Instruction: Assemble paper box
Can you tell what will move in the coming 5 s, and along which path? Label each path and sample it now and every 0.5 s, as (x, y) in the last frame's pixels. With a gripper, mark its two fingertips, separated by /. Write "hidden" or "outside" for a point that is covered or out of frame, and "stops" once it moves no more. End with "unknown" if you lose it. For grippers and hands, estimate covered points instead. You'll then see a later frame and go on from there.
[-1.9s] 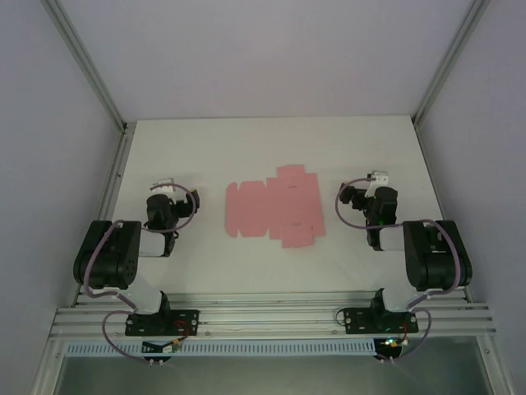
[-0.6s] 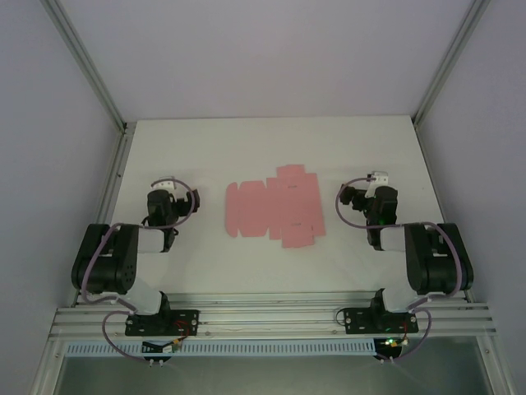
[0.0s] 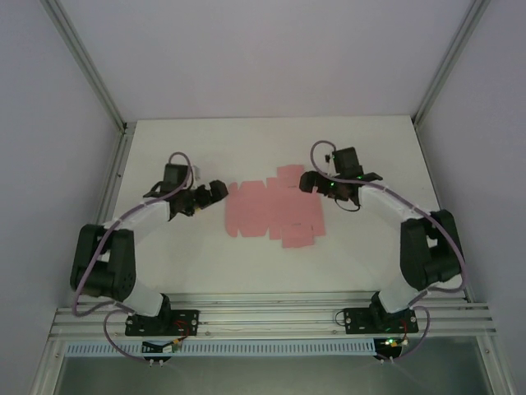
pink paper box blank: (277, 207) (280, 206) (284, 204) (284, 203) (285, 203) (285, 199) (285, 194) (284, 189) (290, 211) (291, 224) (284, 223)
robot's left gripper: (205, 199)/(226, 190) (232, 203)/(247, 197) (241, 194)/(251, 190) (233, 203)/(244, 200) (243, 199)/(244, 199) (243, 190)/(243, 190) (241, 188)/(241, 188) (234, 190)/(240, 190) (190, 163)/(216, 159) (222, 161)/(240, 166) (256, 168)/(261, 174)
robot's right gripper: (304, 181)/(328, 186) (299, 201)/(323, 206) (299, 201)/(323, 207) (299, 200)/(323, 207) (299, 200)/(323, 207) (307, 197)/(324, 206) (317, 193)/(321, 194) (320, 192)/(320, 192) (313, 186)/(313, 186) (309, 196)/(309, 195) (294, 189)/(294, 189)

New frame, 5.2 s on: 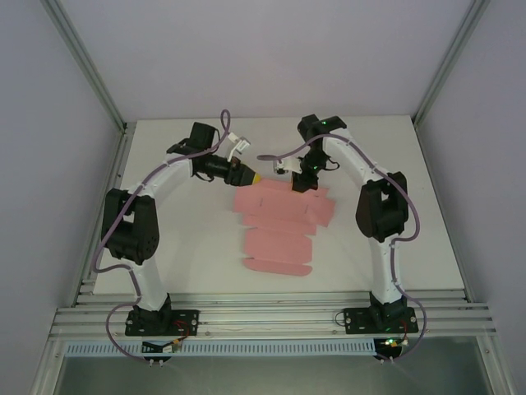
pink paper box blank: (282, 223) (280, 224) (282, 225) (282, 228) (279, 226) (275, 224) (272, 222) (266, 220) (264, 216) (266, 211) (268, 206)
robot's left gripper: (257, 172)/(261, 178) (259, 179)/(260, 180) (265, 182)/(267, 184) (267, 179)/(270, 183) (252, 176)/(259, 182) (262, 176)/(264, 178) (267, 176)/(267, 176) (269, 173)/(269, 173) (269, 173)/(279, 176) (189, 156)/(217, 156) (230, 177)/(236, 176)

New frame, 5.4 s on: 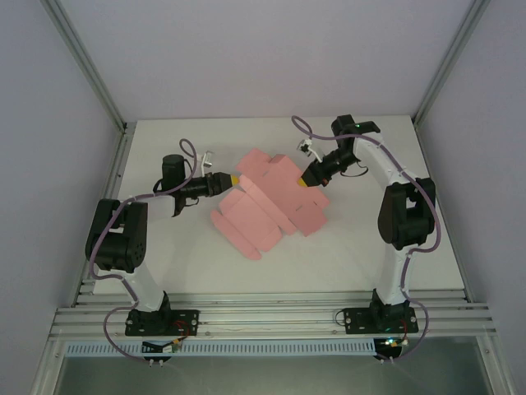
pink paper box blank: (270, 202) (270, 203) (269, 203) (269, 202) (273, 205) (277, 213) (278, 222) (279, 223) (280, 195) (281, 183) (279, 190)
robot's left gripper: (235, 179)/(238, 178) (243, 173)/(244, 173) (243, 181)/(243, 181) (243, 181)/(243, 181) (268, 189)/(268, 189) (268, 196)/(271, 201) (215, 165)/(246, 179) (179, 181)/(209, 176) (176, 186)/(205, 179) (175, 185)/(204, 178) (182, 198)/(209, 190)
robot's right gripper: (299, 182)/(299, 182) (297, 181)/(297, 181) (298, 183)/(298, 183) (298, 182)/(298, 182) (305, 180)/(305, 180) (301, 185)/(301, 185) (300, 184)/(300, 184) (291, 187)/(291, 187) (287, 158)/(287, 158) (287, 144)/(287, 144) (280, 166)/(280, 165)

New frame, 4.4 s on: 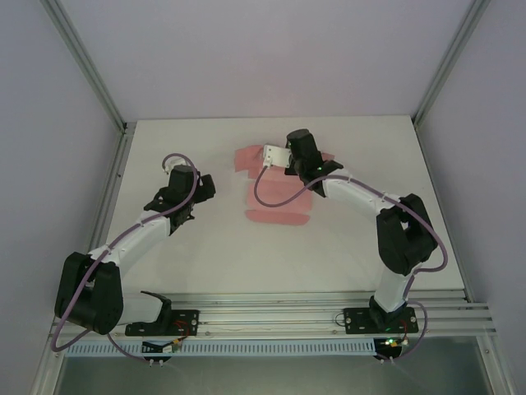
pink paper box blank: (281, 181) (280, 188) (278, 196) (277, 203) (279, 206) (282, 209) (284, 207) (285, 199) (288, 210) (287, 206) (284, 194)
robot's left gripper: (175, 185)/(204, 178) (178, 193)/(205, 185) (224, 217)/(238, 213) (243, 226)/(247, 224) (244, 224)/(249, 222) (221, 201)/(242, 198) (191, 189)/(216, 180) (207, 176)/(230, 170) (208, 176)/(231, 171) (214, 179)/(236, 175) (218, 184)/(234, 180)
robot's right gripper: (288, 146)/(288, 146) (281, 161)/(281, 161) (282, 173)/(282, 173) (281, 172)/(282, 172) (280, 190)/(280, 190) (285, 185)/(285, 185) (290, 186)/(290, 186) (293, 173)/(293, 172) (295, 183)/(295, 182) (296, 183)/(296, 183) (287, 160)/(287, 160)

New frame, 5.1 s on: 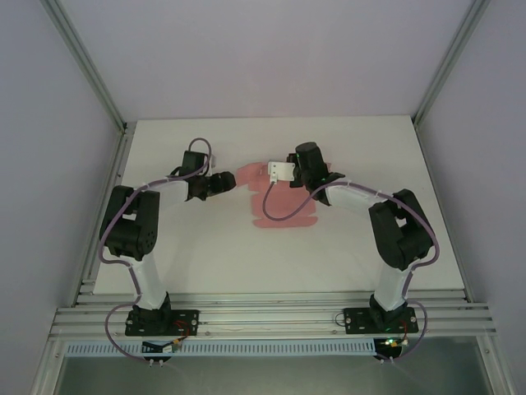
pink paper box blank: (284, 192) (284, 195) (286, 197) (288, 202) (287, 204) (285, 206) (285, 210) (284, 213) stops
robot's left gripper: (217, 183)/(233, 180) (227, 176)/(240, 175) (249, 184)/(258, 187) (253, 178)/(262, 181) (251, 191)/(260, 194) (253, 183)/(262, 188) (253, 196)/(263, 201) (254, 199)/(265, 205) (248, 204)/(259, 210) (249, 204)/(259, 209) (254, 203)/(266, 209)
robot's right gripper: (287, 160)/(287, 160) (285, 161)/(285, 161) (286, 160)/(286, 160) (286, 161)/(286, 161) (282, 173)/(282, 173) (282, 166)/(282, 166) (280, 178)/(280, 178) (282, 185)/(282, 185) (282, 190)/(282, 190) stops

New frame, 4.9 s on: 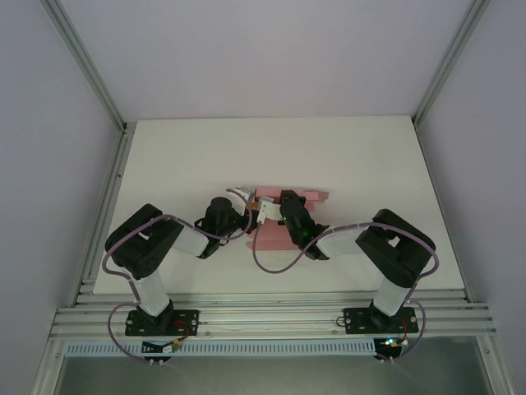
robot's left gripper: (256, 201)/(266, 207) (250, 201)/(261, 207) (252, 200)/(263, 205) (235, 201)/(250, 206) (221, 191)/(242, 193) (224, 207)/(235, 209) (245, 209)/(252, 213) (247, 201)/(258, 207) (249, 199)/(263, 207) (248, 196)/(259, 201) (247, 195)/(257, 199)
robot's right gripper: (283, 192)/(283, 192) (282, 191)/(282, 191) (280, 189)/(280, 189) (280, 191)/(280, 191) (280, 196)/(280, 196) (277, 196)/(277, 196) (275, 195)/(275, 195) (277, 194)/(277, 193) (277, 193)/(277, 193) (277, 193)/(277, 193) (275, 203)/(280, 194)

